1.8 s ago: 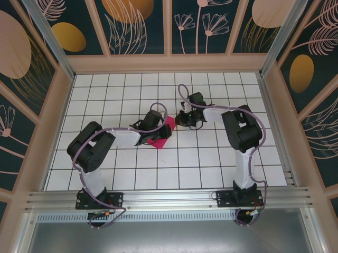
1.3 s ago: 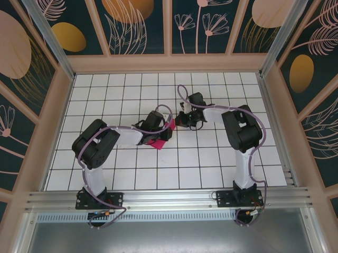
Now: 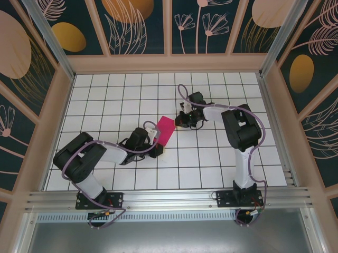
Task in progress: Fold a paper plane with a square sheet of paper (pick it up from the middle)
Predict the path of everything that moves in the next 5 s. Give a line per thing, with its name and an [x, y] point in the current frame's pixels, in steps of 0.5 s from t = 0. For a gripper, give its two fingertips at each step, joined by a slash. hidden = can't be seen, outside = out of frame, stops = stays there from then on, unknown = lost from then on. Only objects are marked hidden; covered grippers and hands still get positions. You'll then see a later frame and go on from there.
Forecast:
robot's left gripper: [164, 149]/[164, 149] [163, 150]/[163, 150] [168, 140]/[168, 140] [166, 142]/[166, 142] [166, 141]/[166, 141] [166, 141]/[166, 141] [161, 134]/[166, 133] [127, 132]/[139, 125] [123, 135]/[137, 126] [132, 136]/[145, 129] [141, 139]/[151, 132]
robot's right gripper: [176, 125]/[176, 125] [176, 125]/[176, 125] [175, 128]/[175, 128] [174, 127]/[174, 127] [172, 130]/[172, 130] [180, 122]/[180, 122] [176, 120]/[177, 120] [153, 133]/[154, 133] [151, 139]/[152, 139] [160, 134]/[166, 134] [168, 126]/[174, 127]

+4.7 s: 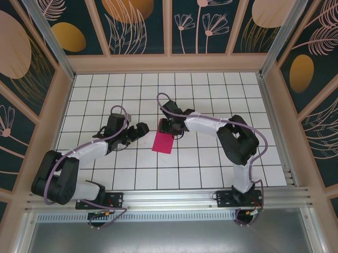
robot's left gripper: [137, 136]/[148, 130] [145, 144]/[156, 137] [150, 147]/[160, 141] [151, 149]/[161, 144] [153, 149]/[163, 144] [159, 144]/[166, 140] [164, 140]/[170, 136] stops
robot's right gripper: [163, 130]/[169, 131] [168, 126]/[175, 128] [170, 126]/[175, 128] [170, 126]/[175, 128] [170, 126]/[175, 128] [170, 126]/[175, 128] [170, 126]/[174, 127] [169, 125]/[174, 127] [169, 132]/[172, 133] [169, 135]/[170, 135] [171, 136]/[171, 136]

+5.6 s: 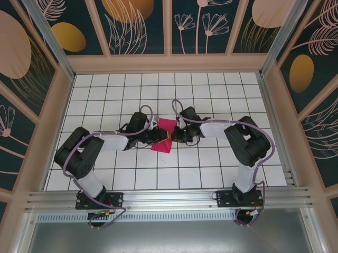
robot's left gripper: [168, 137]/[169, 136] [168, 139]/[169, 139] [168, 140]/[169, 140] [168, 141]/[169, 141] [167, 142]/[168, 142] stops

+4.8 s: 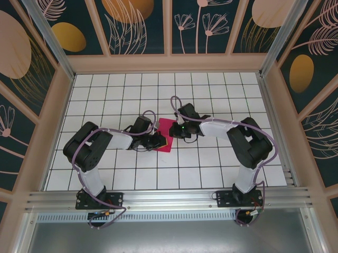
robot's left gripper: [166, 144]/[167, 144] [166, 144]/[167, 144] [165, 137]/[166, 136] [163, 139]/[164, 138] [162, 138]/[165, 137] [158, 135]/[162, 133] [154, 128]/[157, 126] [162, 137]/[163, 136] stops
robot's right gripper: [170, 134]/[171, 135] [171, 138]/[171, 138] [171, 138]/[171, 138] [171, 139]/[171, 139] [172, 139]/[172, 139] [172, 139]/[172, 139] [172, 139]/[172, 139] [172, 138]/[172, 138] [174, 136]/[174, 136] [167, 142]/[167, 142] [169, 147]/[169, 147]

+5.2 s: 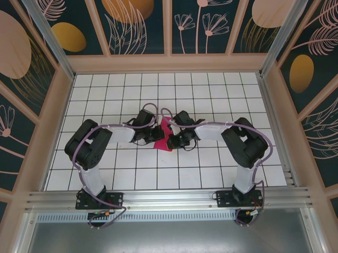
robot's left gripper: [163, 137]/[164, 137] [163, 137]/[164, 137] [163, 137]/[164, 137] [163, 137]/[164, 137] [163, 137]/[164, 136] [163, 136]/[164, 136] [166, 138]/[167, 138] [167, 143]/[167, 143] [166, 141]/[167, 141] [162, 136]/[163, 136] [150, 124]/[152, 123]

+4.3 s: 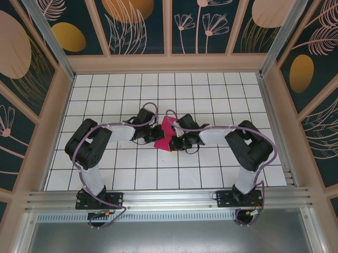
red paper sheet: [166, 134] [167, 134] [167, 133] [167, 133] [168, 132] [168, 133] [167, 130] [165, 126] [162, 121] [156, 117] [149, 112]
robot's left gripper: [163, 136]/[163, 136] [158, 131]/[158, 131] [147, 120]/[151, 119] [150, 129]/[154, 126] [156, 132]/[162, 128] [161, 135]/[167, 131] [166, 133]/[170, 131] [167, 132]/[167, 132] [156, 114]/[157, 114] [136, 103]/[137, 103] [147, 115]/[148, 116]
robot's right gripper: [171, 149]/[171, 149] [171, 149]/[171, 149] [168, 134]/[171, 135] [172, 128]/[178, 130] [174, 132]/[175, 132] [177, 134]/[177, 134] [177, 134]/[178, 134] [182, 121]/[189, 125] [195, 115]/[204, 120] [203, 118]/[213, 126] [209, 114]/[222, 124]

